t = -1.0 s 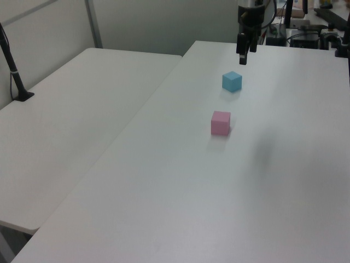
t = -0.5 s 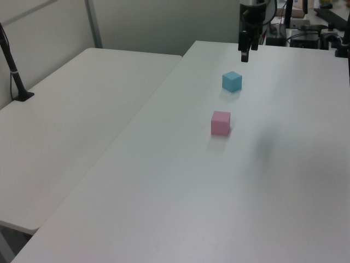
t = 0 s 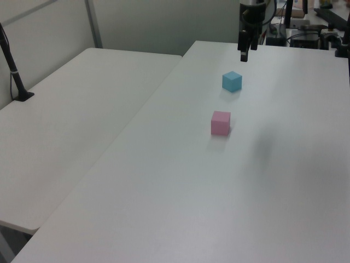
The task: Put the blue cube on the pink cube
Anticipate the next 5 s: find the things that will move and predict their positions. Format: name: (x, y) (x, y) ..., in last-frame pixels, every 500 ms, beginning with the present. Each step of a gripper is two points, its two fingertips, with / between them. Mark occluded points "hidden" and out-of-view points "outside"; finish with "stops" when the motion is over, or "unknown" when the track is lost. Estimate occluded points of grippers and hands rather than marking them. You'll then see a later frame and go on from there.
blue cube: (232, 82) (232, 82) (232, 82) (232, 82) (232, 81) (232, 82) (231, 82) (230, 82) (226, 81) (216, 87) (220, 105)
gripper: (253, 50)/(244, 61) (246, 57)/(234, 66) (241, 69)/(227, 76) (239, 75)/(225, 82) (240, 75)/(226, 81) (242, 73)/(228, 80) (241, 73)/(226, 78) (243, 76)/(228, 81) (231, 81)/(222, 85) (221, 86)/(213, 92) (224, 103)/(218, 111)

